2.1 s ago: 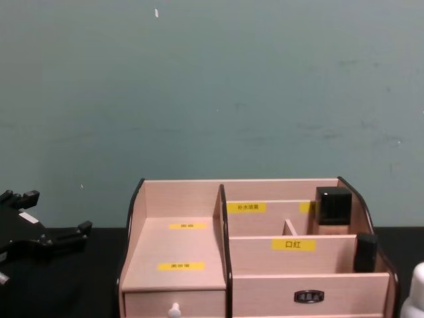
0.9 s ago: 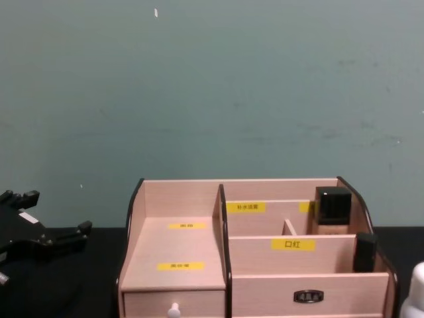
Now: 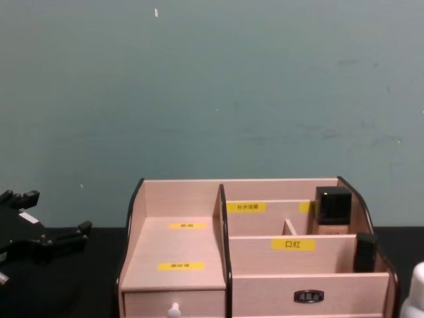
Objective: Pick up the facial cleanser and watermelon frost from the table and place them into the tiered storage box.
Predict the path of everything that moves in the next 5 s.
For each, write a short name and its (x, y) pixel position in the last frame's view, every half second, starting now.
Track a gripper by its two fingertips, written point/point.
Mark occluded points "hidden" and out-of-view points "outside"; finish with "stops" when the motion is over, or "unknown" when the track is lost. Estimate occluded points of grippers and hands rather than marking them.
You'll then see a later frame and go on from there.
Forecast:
white spray bottle: (415, 295) (417, 297) (417, 297) (397, 288) (366, 251) (328, 195) (290, 139) (296, 142) (291, 147) (277, 151) (263, 156)
robot's right gripper: outside outside/(420, 312) outside/(420, 312) (373, 317)/(402, 296) (318, 246)/(346, 227) (271, 159)/(300, 144) (253, 129)/(281, 117) (272, 131)/(299, 121) (246, 139)/(272, 129) (232, 145)/(258, 135) (230, 148)/(255, 138)

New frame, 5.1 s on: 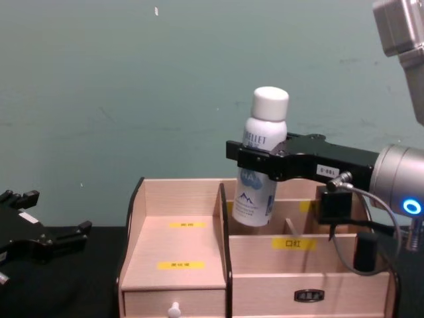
white spray bottle: (260, 157) (268, 161) (265, 166) (264, 172) (264, 178) (262, 185) (259, 193) (256, 201) stops
robot's right gripper: (231, 147)/(256, 137) (240, 151)/(264, 141) (237, 155)/(261, 145) (236, 161)/(260, 151) (238, 168)/(261, 158) (238, 185)/(261, 174) (237, 196)/(260, 185) (234, 197)/(262, 184) (232, 183)/(270, 166) (243, 134)/(284, 116) (264, 174)/(306, 144)

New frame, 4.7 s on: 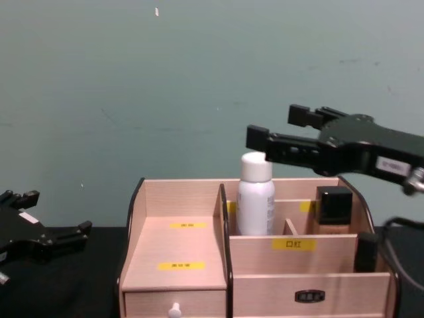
robot's right gripper: (251, 133)/(292, 112) (271, 221)/(312, 183) (295, 297)/(337, 246) outside/(356, 316) outside outside outside outside outside outside outside

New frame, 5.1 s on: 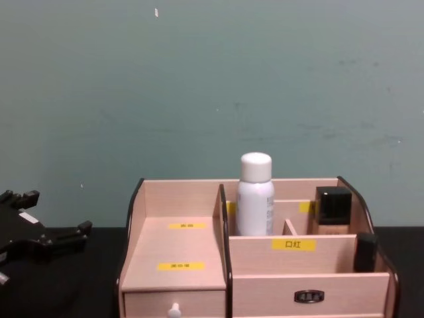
cream jar with blue lid: hidden hidden hidden hidden (270, 310) (253, 290) (224, 256) (195, 221) (186, 221) (182, 229) (178, 238)
robot's right gripper: outside outside outside outside outside (189, 312)/(229, 277) (142, 252)/(185, 225) (158, 216)/(198, 198) (167, 221)/(205, 203) (155, 232)/(193, 213) (153, 241)/(192, 221)

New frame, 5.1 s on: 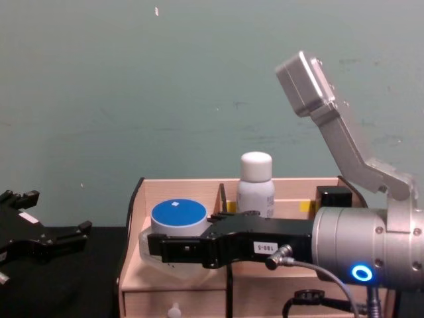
robot's right gripper: (154, 241)/(192, 222) (159, 240)/(195, 222) (155, 241)/(191, 223) (154, 243)/(191, 224) (151, 244)/(196, 222) (156, 201)/(200, 180) (210, 144)/(253, 128) (310, 108)/(351, 96) (365, 128)/(409, 117) (349, 137)/(394, 128) (349, 138)/(395, 128)

